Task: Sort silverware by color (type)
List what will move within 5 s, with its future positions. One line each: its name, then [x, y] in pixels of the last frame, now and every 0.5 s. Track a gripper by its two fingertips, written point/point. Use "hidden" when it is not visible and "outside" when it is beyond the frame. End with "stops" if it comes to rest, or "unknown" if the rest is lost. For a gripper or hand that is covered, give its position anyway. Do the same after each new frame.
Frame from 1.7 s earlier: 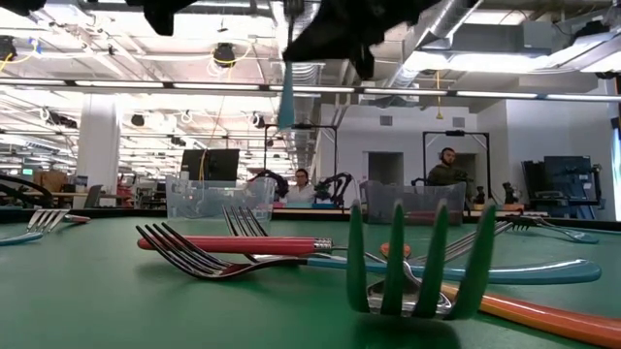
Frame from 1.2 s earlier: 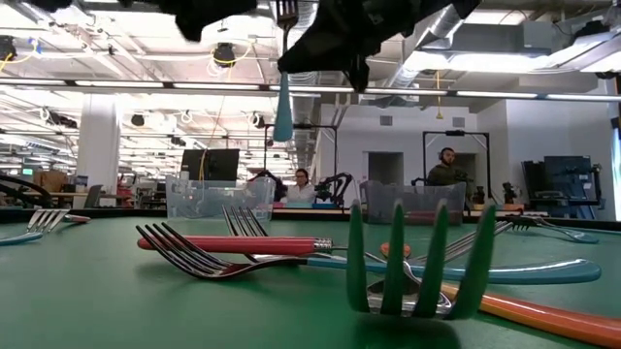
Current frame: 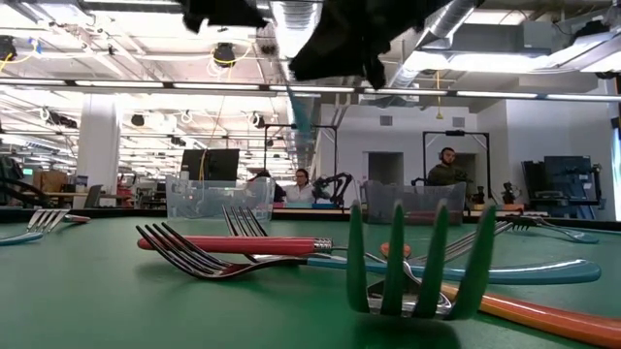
light blue handled fork: [287, 81] [221, 127] [216, 175] [223, 199] [225, 207] stops
red handled fork: [315, 244] [315, 244] [315, 244] [315, 244] [315, 244] [315, 244] [315, 244] [315, 244] [317, 244] [327, 244] [341, 245]
blue handled fork with dark tines: [369, 265] [369, 265] [369, 265] [369, 265] [369, 265] [369, 265] [369, 265] [369, 265] [372, 265] [389, 265] [409, 270]
orange handled fork: [411, 267] [411, 267] [411, 267] [411, 267] [411, 267] [411, 267] [411, 267] [411, 267] [421, 266] [467, 265] [510, 262]
robot's left gripper: [265, 30]/[265, 30] [184, 93]/[184, 93] [184, 144]/[186, 144] [196, 151]/[206, 147] [204, 137]/[213, 132] [211, 131]/[216, 123] [186, 148]/[186, 140] [107, 178]/[108, 168] [179, 120]/[170, 101] [164, 135]/[155, 114] [160, 142]/[152, 123]
robot's right gripper: [291, 66]/[297, 77] [295, 55]/[305, 68] [297, 68]/[306, 79] [336, 63]/[341, 72] [370, 70]/[373, 75] [469, 122]/[474, 122] [483, 127]/[489, 129] [417, 88]/[420, 94] [412, 146]/[404, 149] [394, 206]/[362, 205] [460, 293]/[423, 286]

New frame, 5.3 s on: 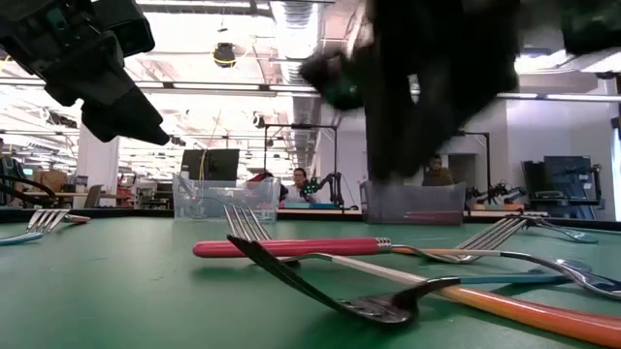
red handled fork: [359, 245] [359, 245] [359, 245] [371, 246] [391, 245] [406, 242] stops
blue handled fork with dark tines: [427, 283] [427, 283] [427, 283] [425, 283] [407, 272] [376, 252] stops
orange handled fork: [524, 259] [524, 259] [524, 259] [521, 260] [494, 203] [446, 94] [596, 58] hidden hidden hidden hidden
robot's left gripper: [166, 140]/[160, 124] [164, 145]/[158, 131] [165, 146]/[160, 132] [163, 149]/[159, 136] [164, 149]/[161, 136] [172, 144]/[171, 133] [183, 130]/[187, 125] [187, 135]/[192, 131] [185, 139]/[189, 135] [185, 133]/[188, 126] [176, 114]/[177, 103]
robot's right gripper: [419, 187]/[388, 188] [525, 213]/[489, 210] [520, 231]/[485, 226] [539, 286]/[503, 280] [474, 245]/[470, 244] [417, 83]/[417, 84] outside outside outside [553, 0]/[552, 27] [424, 80]/[430, 97]

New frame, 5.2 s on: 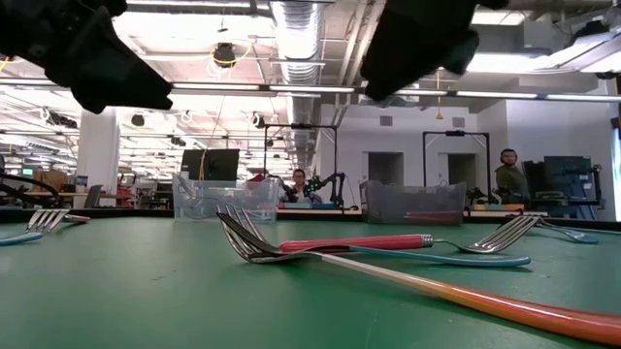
red handled fork: [408, 241] [408, 241] [423, 242] [377, 171] [330, 100] [295, 42] [292, 43] [278, 88] [258, 122] [246, 118] [246, 106]
robot's left gripper: [172, 105]/[171, 92] [173, 104]/[175, 93] [174, 105]/[176, 93] [175, 102]/[178, 89] [236, 100]/[240, 87] [260, 85]/[263, 68] [311, 80]/[319, 66] [308, 98]/[309, 97] [251, 152]/[251, 152] [264, 124]/[264, 124] [259, 119]/[259, 119]
robot's right gripper: [372, 80]/[376, 101] [421, 219]/[412, 215] [424, 268]/[416, 261] [345, 149]/[349, 149] [293, 29]/[299, 32] [288, 31]/[292, 38] [289, 41]/[293, 47] [288, 43]/[294, 50] [309, 42]/[316, 51] [282, 117]/[284, 92] [283, 121]/[282, 111]

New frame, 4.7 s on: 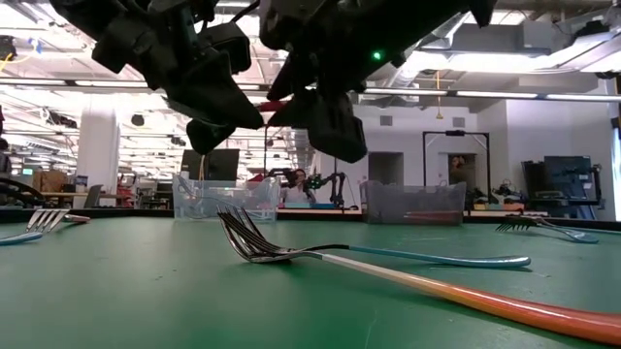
red handled fork: [244, 110] [257, 109] [315, 128] [384, 137] [404, 152] [427, 180] [419, 205] [413, 214] stops
robot's left gripper: [260, 122]/[260, 122] [265, 121]/[264, 118] [268, 77]/[267, 57] [236, 99]/[239, 85] [232, 112]/[236, 97] [231, 113]/[236, 97] [231, 114]/[237, 96] [216, 95]/[220, 72] [188, 107]/[191, 79] [146, 184]/[159, 163] [47, 211]/[76, 210]
robot's right gripper: [275, 127]/[274, 101] [283, 118]/[283, 110] [331, 138]/[331, 135] [393, 151]/[393, 149] [413, 163]/[414, 162] [412, 166]/[413, 162] [399, 165]/[405, 162] [385, 88]/[388, 95] outside/[377, 13] [356, 28]/[354, 43] [347, 64]/[347, 77]

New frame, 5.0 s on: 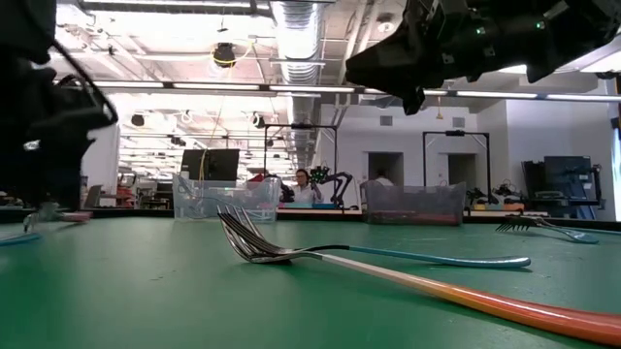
red handled fork: [55, 218] [79, 211] [171, 175] [239, 149] [255, 140] [261, 138] [267, 136] [318, 153] [380, 135] [404, 163] [415, 199]
robot's left gripper: [47, 211]/[76, 210] [51, 233]/[61, 236] [151, 183]/[151, 183] [213, 165]/[213, 165] [238, 159]/[238, 159] [238, 156]/[238, 156] [242, 153]/[242, 153] [212, 108]/[212, 103] [184, 101]/[184, 94] [175, 123]/[177, 116] [177, 119]/[181, 114]
robot's right gripper: [347, 64]/[347, 77] [348, 63]/[347, 76] [347, 42]/[344, 56] [326, 63]/[323, 79] [281, 108]/[277, 111] [263, 140]/[260, 135] [268, 144]/[267, 142] [311, 165]/[310, 164] [364, 141]/[365, 141] [389, 159]/[390, 158] [396, 163]/[400, 163]

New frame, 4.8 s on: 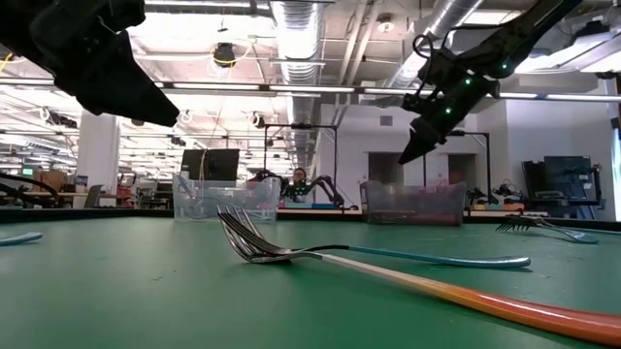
red handled fork: [415, 196] [415, 203] [415, 211] stops
teal handled fork: [549, 229] [549, 229] [549, 229] [549, 229] [549, 229] [549, 229] [549, 229] [543, 229] [528, 211] [481, 163] [457, 143]
robot's left gripper: [175, 123]/[177, 116] [183, 122]/[188, 118] [187, 127]/[192, 126] [196, 135]/[205, 134] [196, 136]/[205, 135] [195, 138]/[204, 137] [188, 177]/[196, 181] [199, 175]/[207, 177] [211, 166]/[218, 167] [265, 112]/[268, 104] [307, 28]/[306, 22]
robot's right gripper: [396, 164]/[398, 163] [390, 141]/[395, 146] [440, 127]/[446, 136] [524, 185]/[537, 189] [583, 219]/[596, 215] [603, 226]/[613, 221] [605, 223]/[611, 218] [578, 239]/[588, 235] [579, 234]/[580, 233] [462, 162]/[462, 163] [440, 133]/[440, 134]

